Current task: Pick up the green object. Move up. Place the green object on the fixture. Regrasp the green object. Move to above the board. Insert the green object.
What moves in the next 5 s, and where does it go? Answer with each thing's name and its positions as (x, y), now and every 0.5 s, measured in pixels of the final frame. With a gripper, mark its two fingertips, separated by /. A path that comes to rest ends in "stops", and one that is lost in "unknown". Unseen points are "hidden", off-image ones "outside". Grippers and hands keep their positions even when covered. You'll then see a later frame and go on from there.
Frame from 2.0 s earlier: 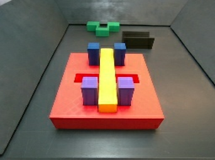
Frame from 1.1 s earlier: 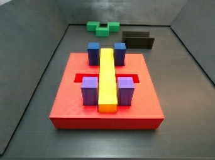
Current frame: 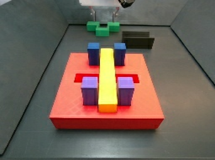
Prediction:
green arch-shaped block: (103, 28) (103, 28) (103, 28) (103, 28) (103, 28) (103, 28) (102, 28) (102, 28) (102, 27) (102, 25) (102, 21)
gripper: (113, 21)/(95, 20) (111, 26)/(93, 26) (109, 28)/(91, 27) (108, 30)/(91, 28) (108, 30)/(91, 28) (107, 32)/(90, 29) (107, 33)/(91, 30) (102, 32)/(95, 31) (104, 31)/(96, 30) (104, 30)/(96, 29) (104, 29)/(96, 28)

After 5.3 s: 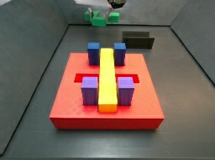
green arch-shaped block: (101, 18) (100, 20) (101, 16) (104, 14) (111, 14) (120, 13) (129, 12) (136, 11) (142, 15) (145, 21) (144, 25)
gripper: (103, 22)/(95, 21) (102, 23)/(94, 22) (103, 21)/(95, 20) (105, 17)/(96, 16) (115, 16)/(106, 16) (126, 12)/(116, 13) (134, 10)/(125, 10) (143, 8)/(133, 9) (151, 10)/(140, 11) (154, 15)/(143, 15) (152, 22)/(142, 23)

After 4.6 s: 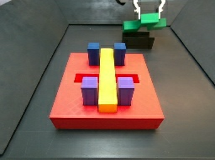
green arch-shaped block: (145, 23) (143, 26) (138, 30) (138, 30) (140, 32) (139, 33) stops
gripper: (154, 18)/(143, 18) (152, 22)/(142, 23) (146, 27)/(136, 27) (145, 27)/(135, 27) (147, 29)/(137, 29) (151, 29)/(133, 29) (155, 19)/(133, 19) (155, 13)/(133, 12) (155, 13)/(135, 11) (158, 14)/(138, 13) (165, 16)/(143, 15)

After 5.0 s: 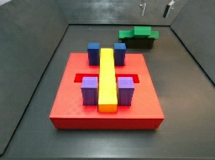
gripper: (165, 16)/(143, 15) (169, 20)/(146, 19) (164, 20)/(142, 18) (162, 22)/(139, 21) (158, 27)/(135, 25) (154, 27)/(131, 26) (158, 27)/(135, 25) (154, 30)/(132, 29) (150, 33)/(129, 31) (149, 34)/(128, 32) (143, 33)/(134, 32)

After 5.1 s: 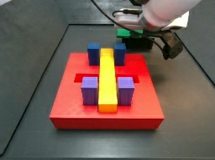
green arch-shaped block: (138, 32) (137, 32) (135, 32) (135, 26) hidden hidden hidden hidden hidden (112, 0) (112, 9)
gripper: (143, 32)/(134, 31) (143, 32)/(133, 32) (140, 34)/(131, 33) (144, 12)/(134, 12) outside outside outside outside outside outside outside

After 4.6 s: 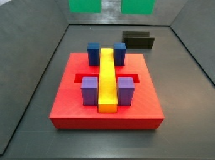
green arch-shaped block: (112, 0) (113, 12) (113, 24) (114, 33) (114, 40) (113, 47) (112, 51) (111, 52) (109, 52) (108, 52) (104, 53)
gripper: outside outside (123, 5)/(102, 5) (126, 19)/(106, 20) (125, 29)/(106, 30) (122, 37)/(104, 38) (121, 39)/(103, 40) (119, 40)/(101, 41) (116, 42)/(99, 42) (116, 42)/(98, 43) (112, 43)/(94, 43)

